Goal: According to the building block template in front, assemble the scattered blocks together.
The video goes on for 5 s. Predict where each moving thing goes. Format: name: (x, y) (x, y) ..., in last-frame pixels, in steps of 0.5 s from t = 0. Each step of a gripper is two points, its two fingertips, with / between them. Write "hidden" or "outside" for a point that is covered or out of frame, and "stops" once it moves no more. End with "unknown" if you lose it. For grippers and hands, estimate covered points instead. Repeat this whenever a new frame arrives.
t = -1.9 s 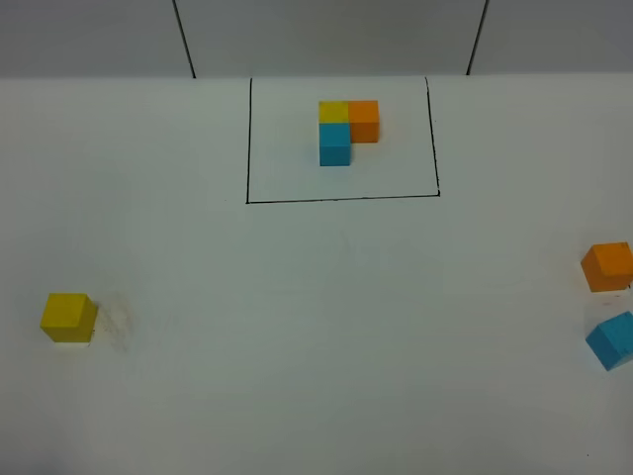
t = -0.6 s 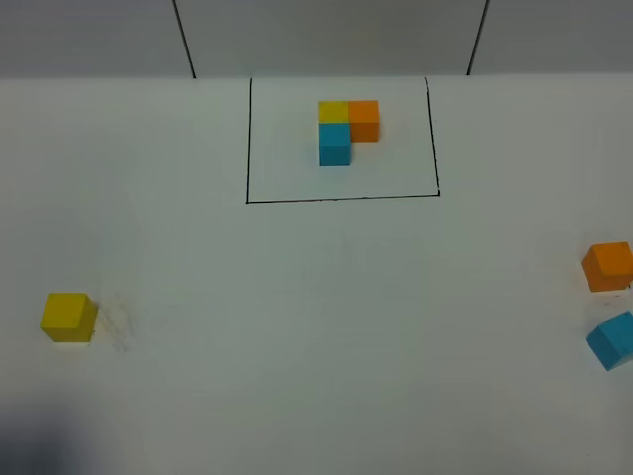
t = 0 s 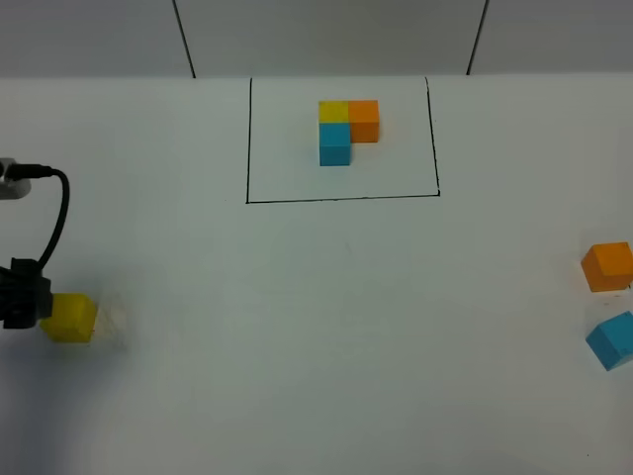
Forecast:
yellow cube: (69, 318) (69, 318) (69, 318) (71, 314) (147, 235) (248, 231) (319, 245) (331, 267) stops
left gripper: (24, 325)/(42, 284) (66, 310)/(81, 273) (87, 321)/(102, 284) (78, 320)/(89, 294) (154, 249)/(144, 223) (250, 248)/(248, 218) (319, 263)/(321, 233) (330, 285)/(332, 254) (324, 289)/(327, 235) (256, 203)/(245, 157) (59, 148)/(22, 101)

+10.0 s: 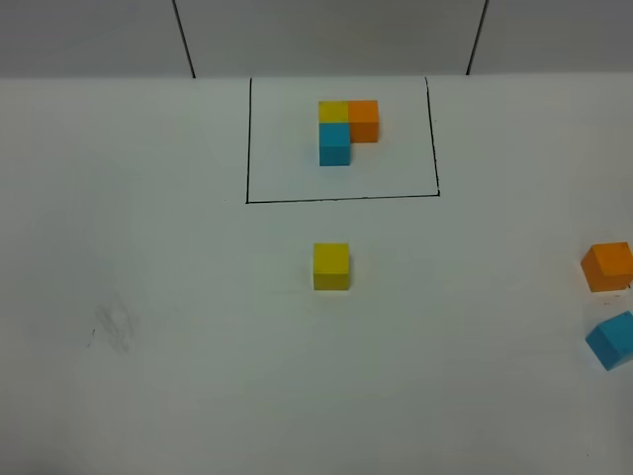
orange cube: (608, 266) (608, 266) (608, 266) (608, 266) (608, 266) (612, 265) (547, 258) (466, 249) (385, 239) (378, 247) (371, 255)
right gripper: outside outside (623, 246)/(605, 212) (581, 255)/(566, 221) (585, 271)/(570, 239) (604, 276)/(593, 250) (545, 272)/(536, 245) (466, 265)/(459, 236) (387, 258)/(383, 227) (381, 266)/(377, 235) (376, 274)/(372, 243)

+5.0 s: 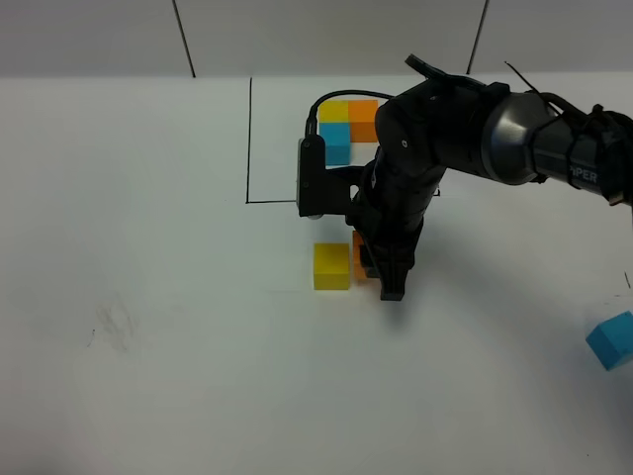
orange cube: (371, 255) (365, 260) stops
blue cube: (615, 340) (615, 340) (615, 340) (615, 340) (615, 340) (615, 340) (615, 340) (615, 340) (615, 340) (618, 339) (607, 272)
right gripper: (376, 274)/(372, 243) (370, 278)/(366, 248) (364, 280)/(360, 249) (372, 283)/(365, 234) (445, 245)/(420, 216) (520, 293)/(496, 260) (594, 340)/(571, 305) (599, 351)/(576, 317) (600, 361)/(578, 328) (615, 357)/(596, 327) (615, 292)/(595, 261)

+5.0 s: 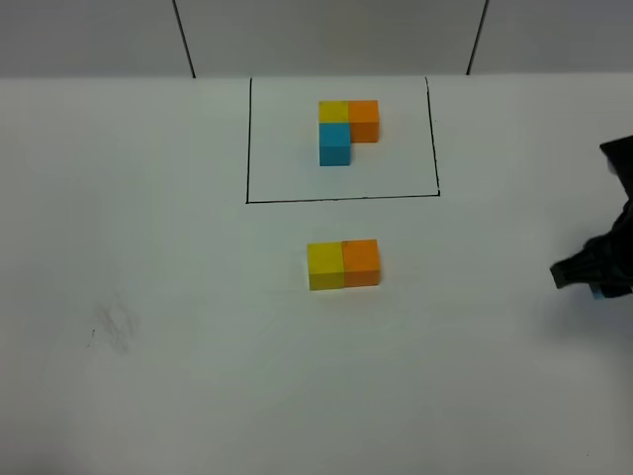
blue cube: (607, 272) (486, 313) (376, 325) (323, 320) (325, 315) (330, 305) (328, 297) stops
right gripper: (615, 292)/(595, 261) (467, 329)/(505, 325) (350, 339)/(403, 337) (297, 332)/(347, 329) (301, 323)/(350, 319) (306, 313)/(354, 308) (304, 307)/(352, 302) (304, 305)/(351, 300) (275, 290)/(366, 271) (329, 212)/(424, 196) outside

